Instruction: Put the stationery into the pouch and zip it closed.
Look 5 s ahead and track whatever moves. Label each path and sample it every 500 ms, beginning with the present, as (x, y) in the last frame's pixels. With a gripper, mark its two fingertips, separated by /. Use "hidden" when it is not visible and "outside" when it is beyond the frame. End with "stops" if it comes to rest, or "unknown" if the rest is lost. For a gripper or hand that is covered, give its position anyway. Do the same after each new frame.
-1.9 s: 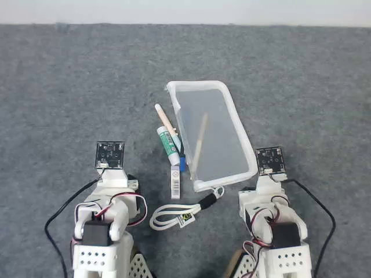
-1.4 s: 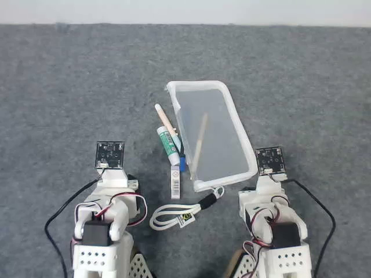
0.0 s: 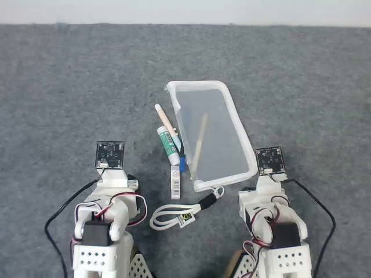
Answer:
translucent mesh zipper pouch: (212, 136) (212, 136) (212, 136) (212, 136) (212, 136) (212, 136) (212, 136) (212, 136) (212, 132) (212, 124) (212, 115)
left gripper: (119, 173)/(123, 173) (119, 173)/(123, 173) (125, 171)/(129, 172) (120, 158)/(124, 158) (115, 144)/(118, 143) stops
right gripper: (253, 184)/(259, 184) (253, 184)/(259, 184) (253, 184)/(259, 184) (253, 180)/(258, 179) (253, 175)/(258, 174) (250, 148)/(254, 147) (223, 167)/(227, 165) (214, 186)/(219, 184) (212, 189)/(217, 186) (210, 182)/(216, 179) (208, 174)/(214, 171)

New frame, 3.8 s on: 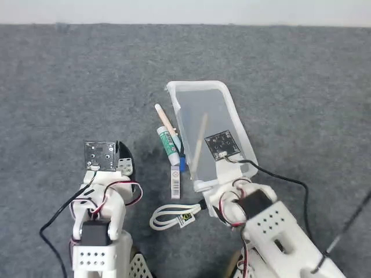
translucent mesh zipper pouch: (212, 136) (212, 127) (212, 119) (212, 112) stops
right gripper: (212, 192)/(218, 189) (211, 184)/(217, 182) (209, 177)/(215, 174) (207, 172)/(214, 168) (199, 181)/(213, 173) (191, 189)/(210, 179) (190, 187)/(210, 179) (192, 187)/(211, 181) (193, 187)/(210, 183) (195, 188)/(207, 185) (196, 189)/(205, 186)

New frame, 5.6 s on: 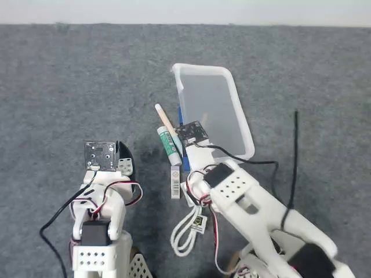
translucent mesh zipper pouch: (212, 115) (206, 120) (205, 117) (204, 115) (203, 118) (203, 119) (197, 120) (187, 121) (174, 122) (164, 121) (163, 122)
left gripper: (116, 142)/(119, 141) (116, 142)/(119, 141) (104, 142)/(116, 140) (92, 140)/(121, 137) (112, 141)/(150, 144) (136, 141)/(174, 151) (140, 139)/(168, 148) (138, 137)/(149, 141) (130, 139)/(135, 141) (119, 138)/(124, 139) (115, 137)/(133, 139)
right gripper: (197, 190)/(205, 185) (191, 184)/(198, 178) (185, 171)/(193, 165) (181, 160)/(189, 153) (179, 156)/(189, 147) (180, 156)/(190, 147) (179, 158)/(189, 149) (178, 162)/(187, 152) (187, 155)/(197, 146) (203, 143)/(212, 136) (208, 139)/(218, 132)

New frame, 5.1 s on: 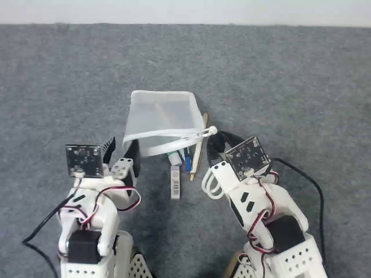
translucent mesh zipper pouch: (163, 123) (163, 122) (160, 123) (151, 122) (130, 123) (120, 123) stops
left gripper: (114, 137)/(136, 140) (108, 136)/(136, 138) (112, 135)/(134, 140) (109, 133)/(118, 136) (90, 129)/(96, 130) (79, 131)/(85, 132) (77, 131)/(82, 132) stops
right gripper: (209, 138)/(219, 131) (205, 140)/(216, 133) (205, 140)/(215, 134) (204, 142)/(218, 134) (208, 146)/(232, 130) (207, 148)/(231, 134) (202, 144)/(225, 132) (197, 134)/(218, 127) (195, 130)/(214, 126) (198, 129)/(214, 126) (199, 125)/(208, 124)

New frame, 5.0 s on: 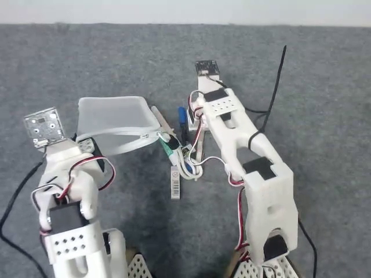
translucent mesh zipper pouch: (117, 125) (117, 125) (119, 125) (126, 125) (134, 119) (137, 114) (131, 116) (120, 116) (121, 113) (123, 112) (125, 111)
beige pen: (201, 146) (203, 149) (209, 158) (210, 164) (210, 167) (215, 167) (217, 169) (208, 166) (201, 157) (201, 149) (201, 140)
left gripper: (77, 133)/(82, 134) (77, 133)/(82, 134) (80, 135)/(85, 135) (87, 133)/(93, 134) (91, 120)/(97, 123) (91, 107)/(97, 110) (88, 105)/(93, 107) (79, 108)/(84, 109) (81, 106)/(86, 107) (83, 105)/(88, 106) (85, 104)/(90, 105)
right gripper: (199, 125)/(208, 124) (200, 127)/(208, 126) (200, 135)/(209, 132) (198, 140)/(206, 137) (198, 142)/(206, 138) (203, 141)/(211, 138) (205, 142)/(213, 138) (197, 139)/(205, 136) (194, 136)/(203, 132) (201, 134)/(210, 128) (207, 132)/(217, 125)

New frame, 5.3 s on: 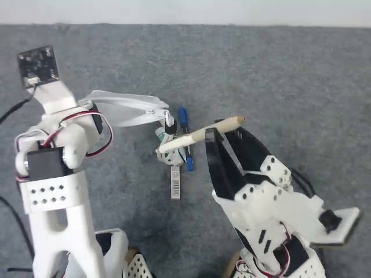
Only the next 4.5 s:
translucent mesh zipper pouch: (126, 110) (126, 110) (127, 111) (128, 115) (125, 115) (115, 114) (105, 114) (93, 114) (90, 114) (90, 114)
beige pen: (201, 135) (174, 106) (139, 100) (129, 121) (127, 120) (117, 118) (107, 116) (95, 115) (92, 115) (92, 115)
left gripper: (86, 103)/(91, 105) (86, 103)/(91, 105) (86, 103)/(91, 105) (86, 104)/(92, 106) (84, 105)/(90, 106) (75, 107)/(80, 108) (65, 109)/(70, 110) (54, 112)/(59, 113) (50, 113)/(56, 114) (50, 113)/(56, 114)
right gripper: (210, 131)/(221, 122) (177, 101)/(191, 94) (136, 95)/(148, 90) (124, 127)/(130, 118) (127, 131)/(139, 118) (142, 128)/(157, 116) (157, 125)/(176, 114) (168, 124)/(190, 114) (170, 126)/(189, 116) (172, 126)/(189, 117)

